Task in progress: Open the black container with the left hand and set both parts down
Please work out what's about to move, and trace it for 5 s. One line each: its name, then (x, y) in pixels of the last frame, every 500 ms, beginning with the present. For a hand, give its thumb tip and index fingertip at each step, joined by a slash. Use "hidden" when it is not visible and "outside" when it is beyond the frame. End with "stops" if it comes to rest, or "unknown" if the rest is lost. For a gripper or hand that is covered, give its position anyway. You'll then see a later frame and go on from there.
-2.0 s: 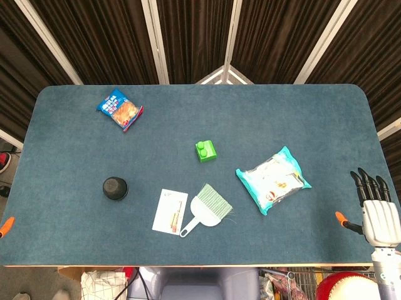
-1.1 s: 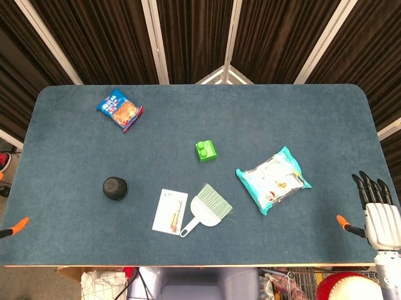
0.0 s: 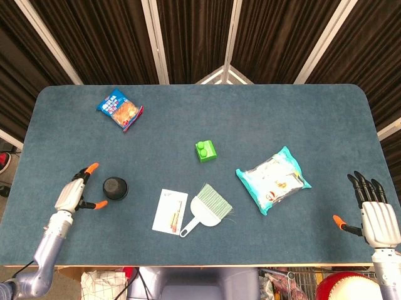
black cup-shaped container lid: (115, 188) (115, 188) (116, 187) (117, 182) (110, 170) (114, 151) (142, 167) (154, 163) (137, 171) (144, 162) (146, 168)
black round container base with dice: (117, 189) (117, 189) (118, 189) (118, 184) (112, 171) (117, 153) (142, 169) (155, 164) (139, 172) (146, 164) (148, 169)
left robot hand: (107, 202)/(97, 164) (120, 206)/(114, 166) (123, 201)/(115, 164) (123, 196)/(115, 161) (119, 184)/(109, 146) (125, 172)/(115, 122) (147, 183)/(145, 146) (160, 181)/(159, 138) (143, 187)/(141, 148) (151, 181)/(148, 136) (152, 185)/(151, 143)

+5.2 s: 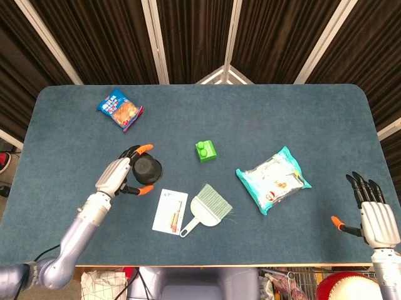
black cup-shaped container lid: (147, 170) (141, 176) (141, 177) (140, 175) (141, 177) (143, 179) (143, 179) (144, 179) (145, 176) (161, 172) (173, 172)
black round container base with dice: (148, 171) (142, 177) (142, 178) (140, 177) (142, 179) (144, 181) stops
left robot hand: (153, 187)/(152, 146) (146, 193)/(147, 154) (144, 192)/(146, 157) (143, 190)/(143, 156) (144, 191)/(144, 157) (145, 193)/(147, 158) (143, 191)/(144, 159) (145, 189)/(145, 156) (146, 185)/(145, 151) (161, 183)/(161, 149) (173, 186)/(175, 152)

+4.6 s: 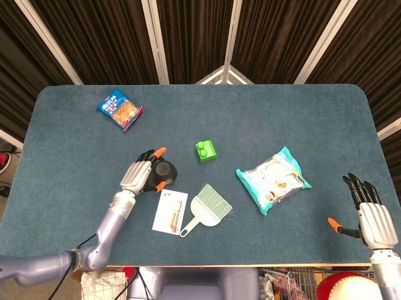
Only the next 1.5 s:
black cup-shaped container lid: (164, 172) (175, 172) stops
left robot hand: (165, 182)/(165, 149) (175, 187)/(177, 153) (174, 192)/(177, 153) (88, 185)/(74, 145)
right robot hand: (329, 219)/(343, 177) (331, 218)/(347, 176) (332, 217)/(347, 176) (335, 214)/(352, 172)

